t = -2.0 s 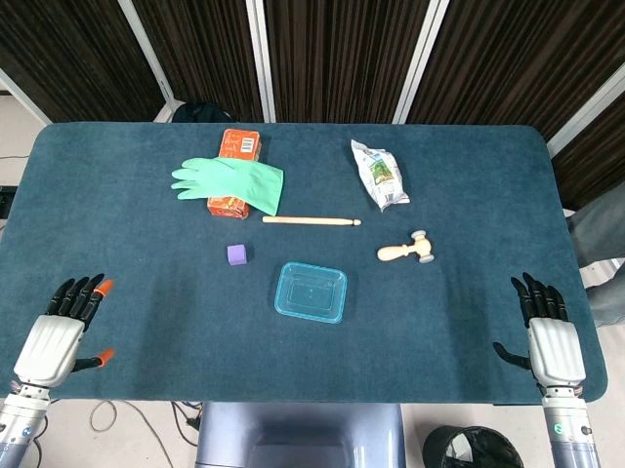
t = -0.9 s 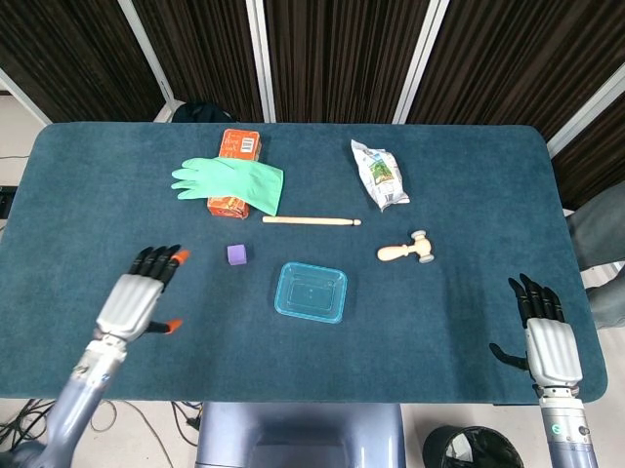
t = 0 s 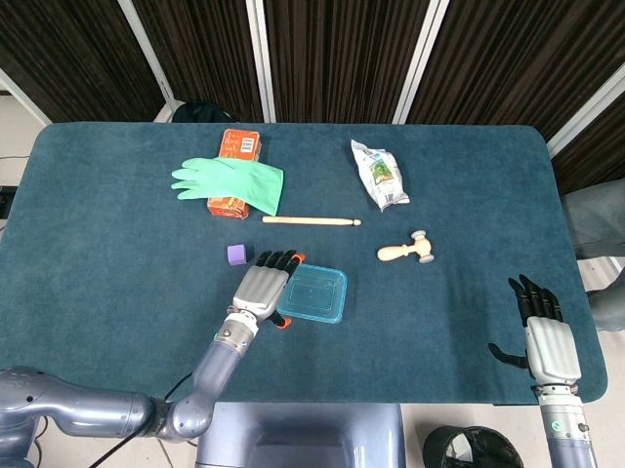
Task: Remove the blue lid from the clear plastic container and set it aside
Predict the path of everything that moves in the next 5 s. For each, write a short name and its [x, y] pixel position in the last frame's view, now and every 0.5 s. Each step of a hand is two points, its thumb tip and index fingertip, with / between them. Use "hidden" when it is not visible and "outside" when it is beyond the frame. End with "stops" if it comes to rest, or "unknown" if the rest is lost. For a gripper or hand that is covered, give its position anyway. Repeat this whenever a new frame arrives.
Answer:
blue plastic lid: [311, 292] [312, 291] [321, 296] [314, 297] [318, 299] [320, 300] [327, 305] [333, 309] stops
clear plastic container: [311, 293] [312, 292] [321, 296] [314, 297] [318, 300] [320, 301] [327, 305] [333, 309] stops
left robot hand: [289, 321]/[303, 255] [303, 319]/[315, 255] [312, 323]/[327, 260] [298, 321]/[325, 263] [299, 321]/[329, 263] [303, 323]/[332, 265] [310, 328]/[338, 270] [315, 332]/[343, 275] [318, 333]/[344, 276] stops
right robot hand: [489, 344]/[509, 279] [488, 344]/[508, 280] [487, 345]/[507, 281] [481, 341]/[499, 274] [440, 342]/[450, 274] [401, 346]/[409, 279] [379, 345]/[387, 278] [366, 346]/[374, 280] [360, 350]/[368, 284] [356, 342]/[366, 277] [352, 342]/[363, 277]

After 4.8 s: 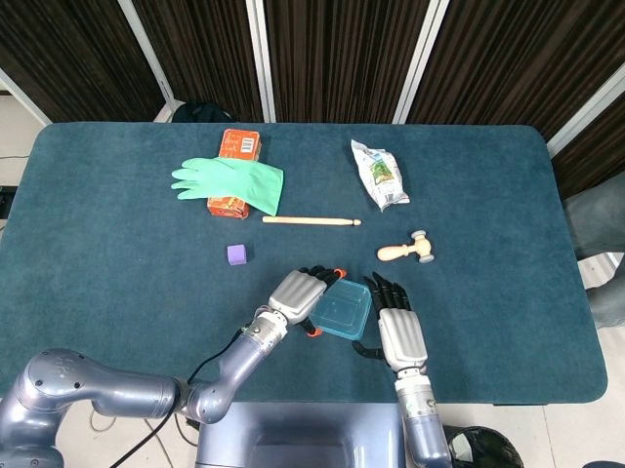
right robot hand: [353, 342]/[364, 277] [351, 342]/[362, 276] [352, 343]/[364, 277] [352, 343]/[366, 277] [350, 341]/[364, 274] [347, 339]/[362, 271] [346, 335]/[363, 267] [348, 331]/[366, 264] [349, 331]/[368, 264] [349, 329]/[369, 261] [349, 324]/[370, 256]

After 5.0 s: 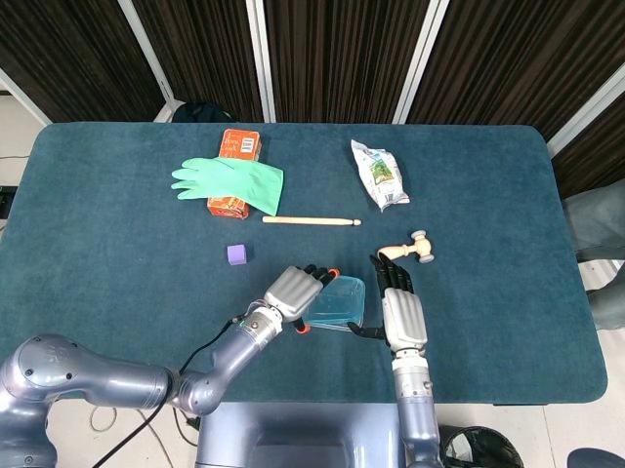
blue plastic lid: [330, 298] [333, 296] [336, 294] [337, 293] [339, 291] [340, 290] [340, 287] stops
clear plastic container: [330, 302] [333, 298] [336, 296] [337, 294] [338, 292] [339, 291] [339, 289] [339, 287] stops
left robot hand: [309, 328]/[338, 272] [311, 324]/[339, 267] [311, 325]/[342, 265] [313, 326]/[343, 264] [314, 324]/[343, 262] stops
right robot hand: [349, 324]/[370, 256] [353, 326]/[371, 258] [351, 324]/[367, 260] [349, 325]/[361, 267] [347, 323]/[354, 280] [346, 323]/[351, 295] stops

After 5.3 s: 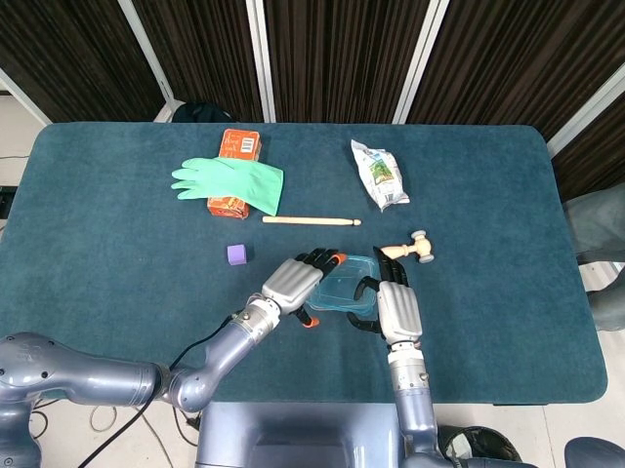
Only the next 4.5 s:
blue plastic lid: [343, 283] [344, 281] [345, 275] [347, 270] [350, 267] [366, 259] [397, 254] [433, 266] [442, 291] [439, 302]
left robot hand: [318, 320]/[345, 256] [317, 321]/[345, 257] [318, 313]/[344, 248] [317, 305]/[343, 239] [316, 300]/[341, 234] [316, 294]/[338, 226] [302, 293]/[324, 223] [278, 292]/[298, 221] [259, 298]/[278, 224] [238, 308]/[254, 234]
right robot hand: [349, 314]/[355, 298] [351, 312]/[358, 297] [355, 307]/[362, 295] [360, 302]/[363, 295] [363, 299]/[366, 292] [378, 291]/[381, 285] [406, 287]/[410, 281] [442, 298]/[445, 292] [466, 315]/[462, 304] [471, 325]/[472, 291]

